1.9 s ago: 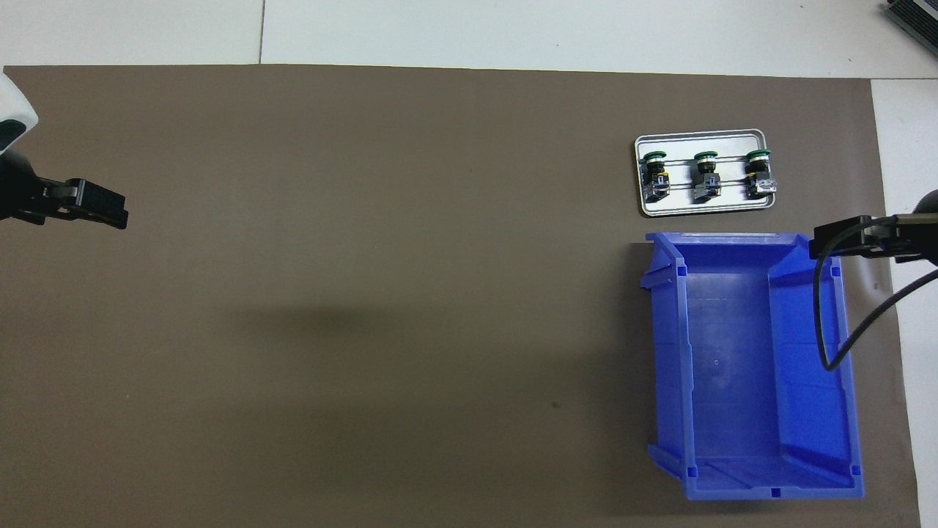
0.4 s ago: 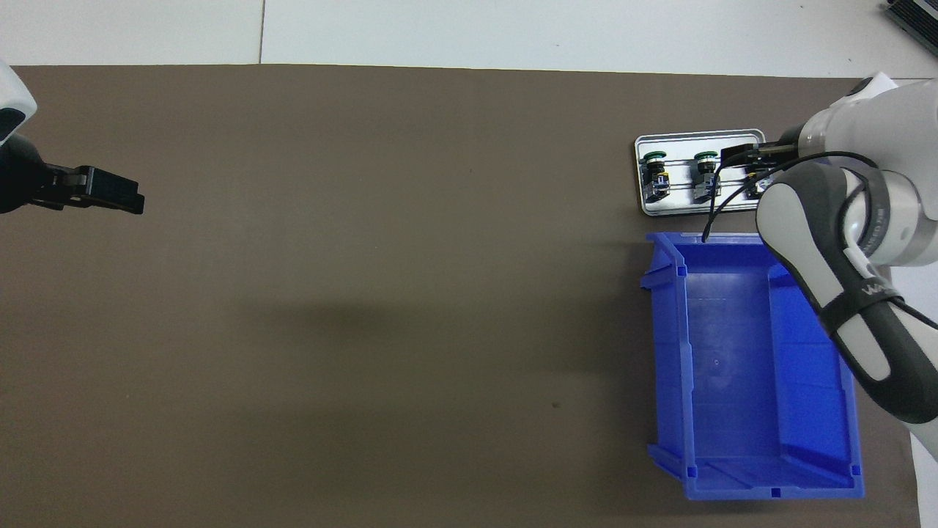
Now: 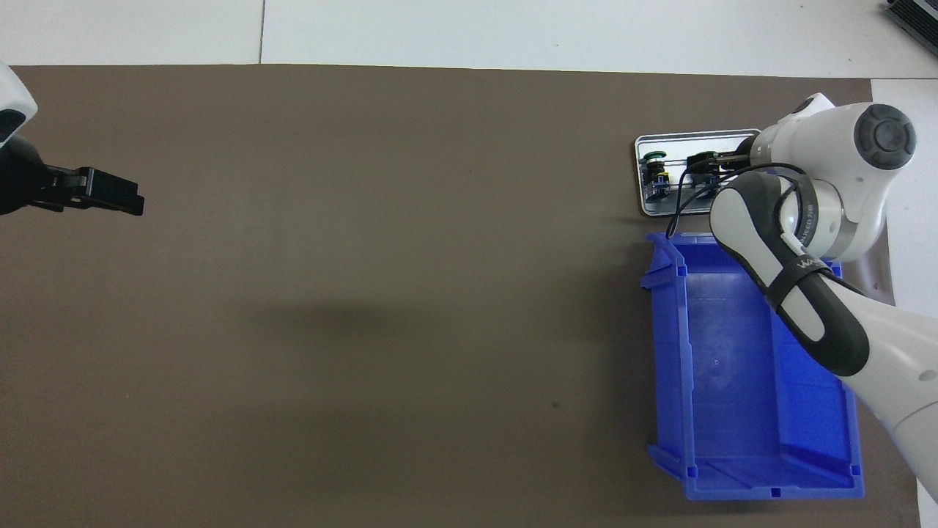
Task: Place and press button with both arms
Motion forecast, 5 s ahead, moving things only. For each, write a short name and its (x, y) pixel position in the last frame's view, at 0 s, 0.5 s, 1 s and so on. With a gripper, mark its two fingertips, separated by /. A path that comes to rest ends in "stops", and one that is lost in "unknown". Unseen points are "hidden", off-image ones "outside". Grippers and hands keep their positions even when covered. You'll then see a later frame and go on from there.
green push button: (706, 176) (706, 176) (714, 168) (710, 136) (581, 166) hidden hidden hidden hidden hidden (385, 282)
robot's left gripper: (134, 204)/(58, 202) (131, 204)/(55, 202) (132, 205)/(56, 202) (135, 206)/(59, 203) (139, 205)/(64, 197) (138, 203)/(64, 191) (138, 199)/(64, 186) (139, 202)/(66, 183) (149, 208)/(80, 186) (147, 212)/(80, 184) (171, 218)/(113, 177)
robot's right gripper: (744, 167)/(695, 168) (724, 174)/(691, 174) (723, 168)/(706, 167) (716, 138)/(701, 126) (594, 174)/(586, 155) (466, 226)/(463, 207) (387, 253)/(385, 234) (389, 276)/(388, 258) (391, 292)/(388, 268) (399, 288)/(390, 237) (500, 212)/(470, 159)

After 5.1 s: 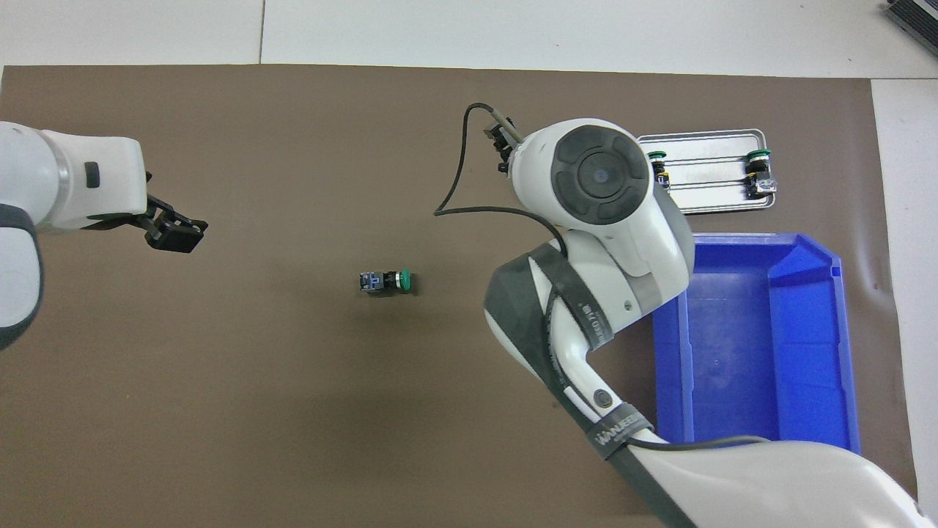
robot's left gripper: (198, 225)/(145, 180) (283, 252)/(247, 200) (329, 263)/(305, 213) (351, 270)/(332, 224) (371, 275)/(354, 231) (390, 279)/(376, 235) (405, 296)/(392, 250) (400, 301)/(388, 253) (398, 304)/(387, 257) (399, 301)/(388, 259) (398, 292)/(391, 265)
robot's right gripper: (544, 197)/(507, 147) (713, 158)/(652, 132) (839, 183)/(761, 166) (888, 235)/(808, 229) (876, 245)/(796, 246) (881, 242)/(798, 241) (883, 239)/(799, 239) (891, 255)/(806, 254) stops

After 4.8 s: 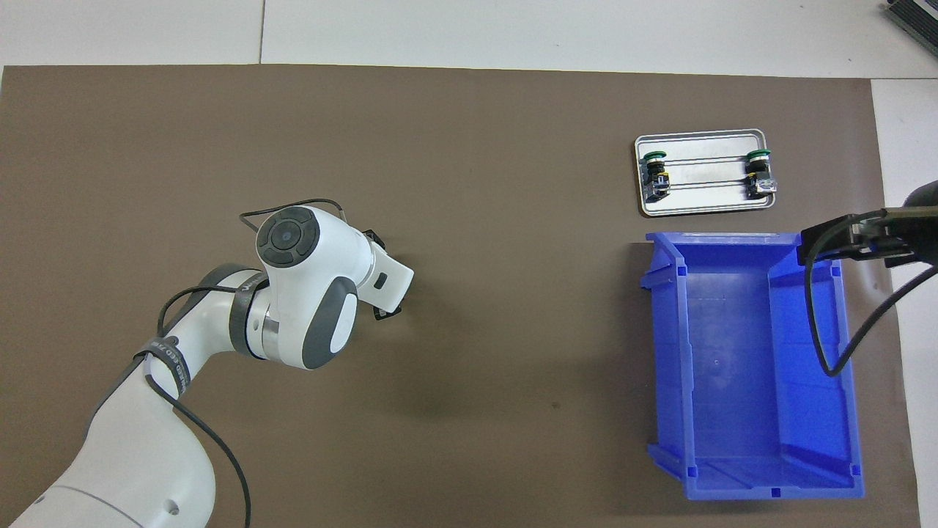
green push button: hidden hidden hidden hidden (409, 252) (408, 241) (379, 243) (348, 245) (316, 248) (345, 244) (362, 257)
robot's left gripper: (399, 295)/(390, 264) (397, 286)/(393, 269) (398, 285)/(393, 268) (405, 270)/(399, 254) (416, 256)/(410, 240) (416, 245)/(409, 229) (392, 252)/(386, 235) (365, 258)/(361, 240) (326, 255)/(323, 236) (358, 249)/(354, 230) (374, 260)/(370, 242)

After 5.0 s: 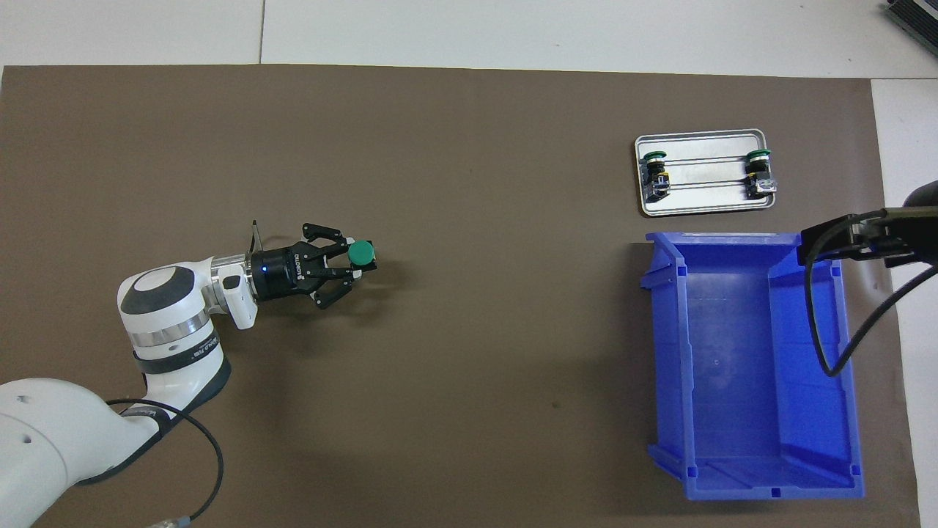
robot's left gripper: (374, 260)/(370, 242) (381, 259)/(376, 241) (381, 262)/(377, 245) (383, 271)/(379, 254) (382, 274)/(378, 257) (382, 274)/(378, 257) (382, 275)/(378, 258) (380, 287)/(372, 251) (373, 296)/(361, 247) (370, 296)/(359, 247) (316, 300)/(305, 251)

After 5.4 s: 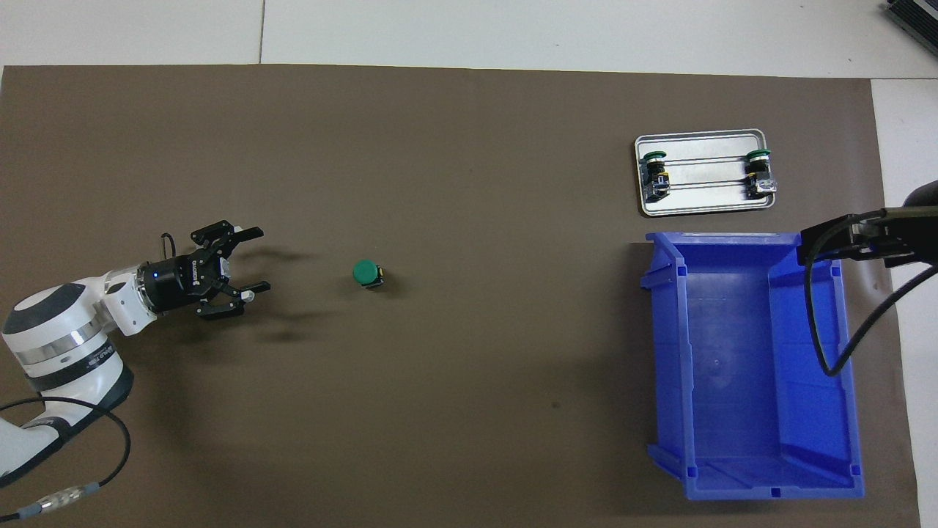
robot's left gripper: (264, 279)/(257, 229) (210, 226)/(215, 176) (211, 185)/(202, 142) (322, 217)/(269, 185) (366, 249)/(304, 239) (358, 261)/(337, 261) (357, 265)/(356, 265) (369, 269)/(369, 269) stops
robot's right gripper: (888, 258)/(805, 256) (888, 258)/(805, 256) (888, 258)/(805, 256) (888, 258)/(805, 256) (888, 258)/(805, 256) (888, 258)/(805, 256) (888, 261)/(805, 259) (890, 243)/(807, 241) (887, 235)/(805, 233) stops

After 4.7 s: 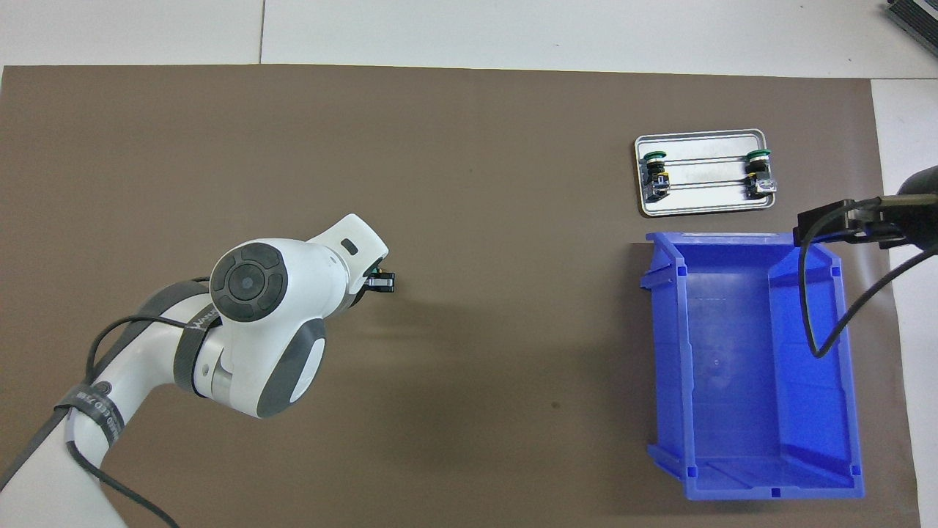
robot's left gripper: (369, 278)/(368, 278) (370, 276)/(369, 276) (371, 273)/(370, 273) (360, 253)/(355, 253) (233, 222)/(226, 222) (114, 217)/(106, 218) (95, 215)/(78, 214) (119, 188)/(100, 186) (135, 203)/(117, 200) (133, 219)/(116, 215) (135, 224)/(117, 220)
robot's right gripper: (882, 239)/(801, 237) (884, 241)/(803, 239) (884, 241)/(803, 239) (880, 241)/(800, 239) (787, 226)/(710, 224) (542, 217)/(478, 213) (418, 239)/(357, 243) (383, 256)/(329, 268) (386, 262)/(339, 273) (378, 267)/(353, 273) (383, 252)/(360, 257)

